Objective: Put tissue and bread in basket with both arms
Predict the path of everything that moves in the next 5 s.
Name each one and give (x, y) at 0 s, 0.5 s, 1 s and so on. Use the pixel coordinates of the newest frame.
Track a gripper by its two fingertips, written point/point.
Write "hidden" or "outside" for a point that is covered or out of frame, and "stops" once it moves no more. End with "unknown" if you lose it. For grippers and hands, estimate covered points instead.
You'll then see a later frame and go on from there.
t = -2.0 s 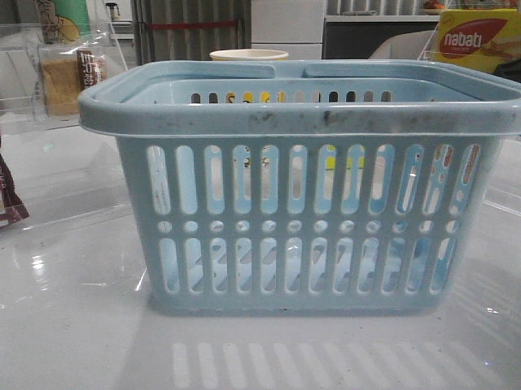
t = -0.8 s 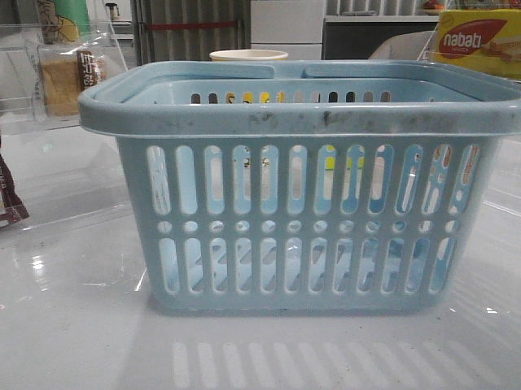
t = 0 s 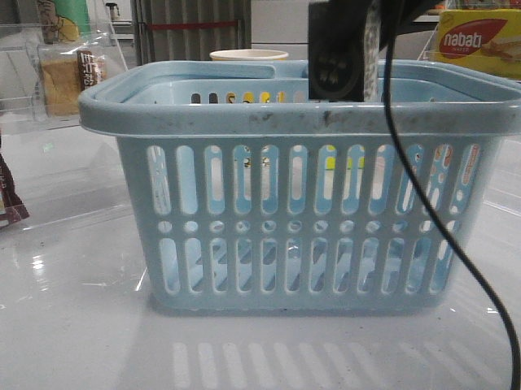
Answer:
black tissue pack: (344, 51) (383, 232) (383, 240) stops
bread in clear wrapper: (72, 82) (72, 82) (72, 82) (72, 82) (72, 82) (72, 82) (73, 82) (70, 77) (104, 51) (191, 7) (255, 32)
left gripper: outside outside outside outside outside (42, 55)/(0, 55) (61, 75)/(9, 76) (63, 71)/(27, 76) (55, 68)/(37, 71) outside outside
right gripper: (330, 47)/(370, 50) (297, 50)/(359, 51) outside outside outside outside outside outside outside outside outside

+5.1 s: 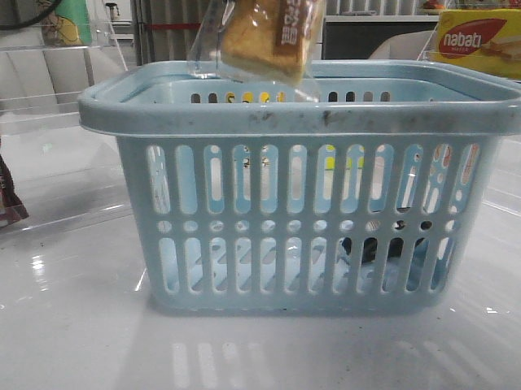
bread in clear wrapper: (264, 37) (256, 210) stops

